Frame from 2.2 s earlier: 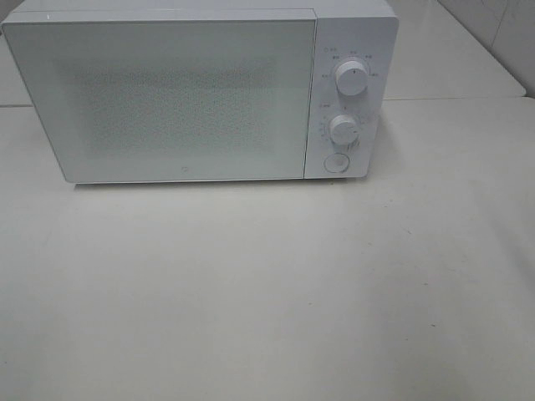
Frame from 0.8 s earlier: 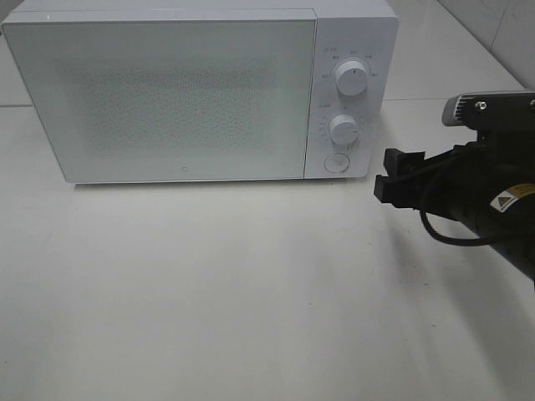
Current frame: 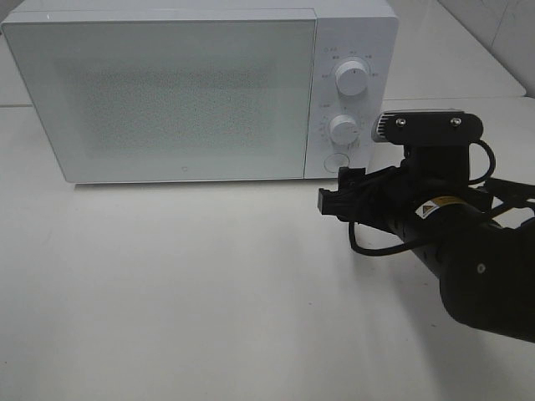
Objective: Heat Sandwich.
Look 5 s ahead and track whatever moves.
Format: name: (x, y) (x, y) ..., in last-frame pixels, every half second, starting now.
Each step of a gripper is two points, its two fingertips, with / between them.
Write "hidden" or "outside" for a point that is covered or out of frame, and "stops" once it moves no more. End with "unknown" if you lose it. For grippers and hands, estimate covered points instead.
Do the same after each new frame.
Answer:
white microwave door: (167, 99) (167, 99) (167, 99) (167, 99) (167, 99) (167, 99) (167, 99) (167, 99) (167, 99) (167, 99) (158, 127)
black robot gripper: (341, 170)/(352, 170) (349, 175)/(356, 172) (357, 179)/(360, 174) (364, 184)/(364, 176) (351, 177)/(351, 169) (344, 170)/(344, 163) (340, 167)/(340, 161) (338, 166)/(338, 160) stops

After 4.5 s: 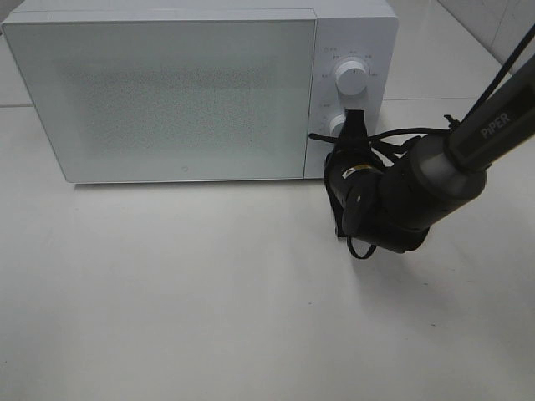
white microwave door: (167, 99) (158, 127) (130, 159) (88, 189) (75, 199) stops
black robot gripper: (337, 165)/(337, 159) (336, 164)/(336, 158) (335, 164)/(335, 158) (336, 163)/(336, 157) (339, 163)/(339, 157) (335, 169)/(337, 163) (329, 185)/(332, 180) (341, 204)/(341, 198) (361, 222)/(357, 214) (387, 243)/(379, 235) (395, 236)/(390, 197)

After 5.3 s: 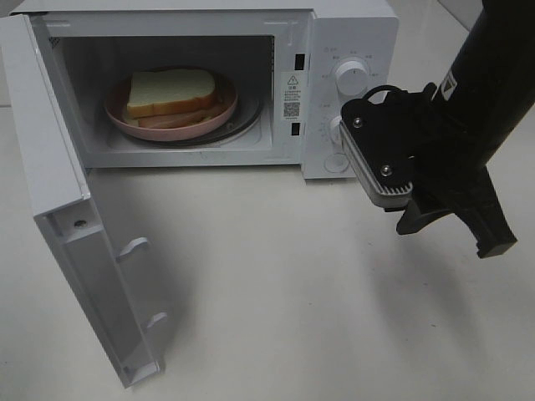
black robot gripper: (400, 231)/(398, 171) (394, 235)/(391, 171) (386, 226)/(383, 162) (371, 216)/(367, 152) (335, 204)/(331, 141) (303, 192)/(300, 130) (273, 180)/(270, 119) (243, 169)/(241, 108) (227, 163)/(225, 104) (211, 161)/(208, 103) (198, 157)/(196, 100)

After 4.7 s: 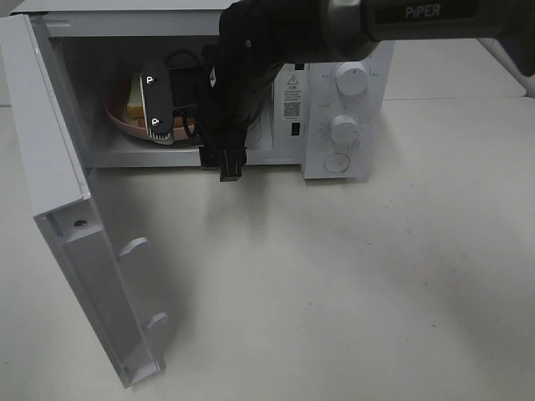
pink plate with sandwich: (171, 104) (171, 104) (171, 104) (171, 104) (171, 104) (171, 104) (172, 106) (176, 107) (183, 108) stops
black robot gripper: (205, 161)/(202, 103) (195, 155)/(192, 99) (186, 153)/(183, 98) (177, 154)/(175, 99) (172, 155)/(171, 101) (169, 158)/(168, 107) (168, 144)/(168, 122) (171, 138)/(171, 128) (182, 140)/(182, 129) (192, 140)/(191, 129) (200, 142)/(198, 131)

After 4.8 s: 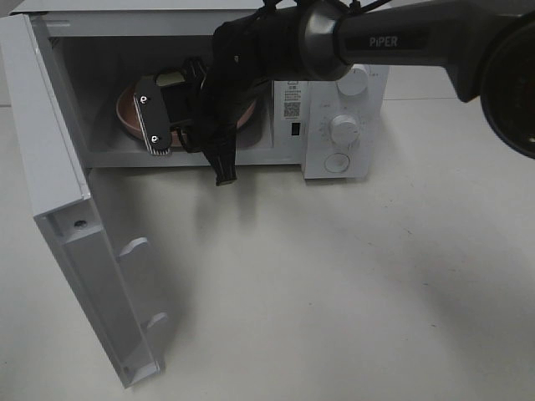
pink plate with sandwich: (186, 109) (183, 111) (181, 114) (187, 125) (194, 136) (216, 149) (249, 164) (286, 179) (342, 196) (408, 200) (456, 191)
black robot gripper: (197, 140)/(196, 129) (204, 144)/(201, 133) (210, 148)/(206, 137) (226, 160)/(222, 149) (242, 172)/(238, 161) (268, 192)/(265, 179) (300, 216)/(299, 202) (336, 245)/(334, 228) (387, 284)/(378, 263) (451, 295)/(442, 272) (480, 280)/(476, 256)

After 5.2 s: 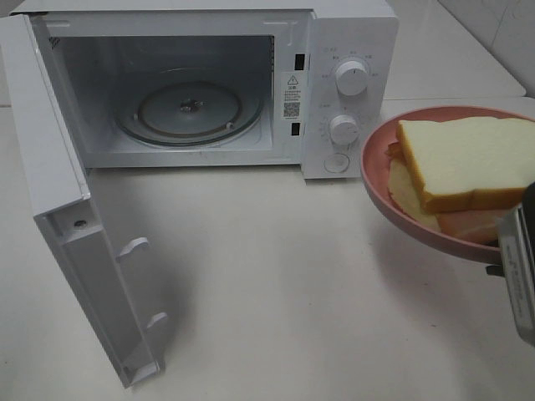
pink plate with sandwich: (475, 185) (522, 179) (533, 173) hidden hidden hidden hidden hidden (533, 268) (533, 276) (533, 276)
black robot gripper: (487, 271)/(487, 246) (527, 250)/(527, 227) (533, 236)/(533, 215) (533, 241)/(533, 222) (533, 254)/(533, 237) (533, 262)/(533, 247) (524, 271)/(524, 257) (506, 275)/(506, 263) (494, 281)/(494, 269) (490, 287)/(496, 269) (482, 294)/(505, 260)

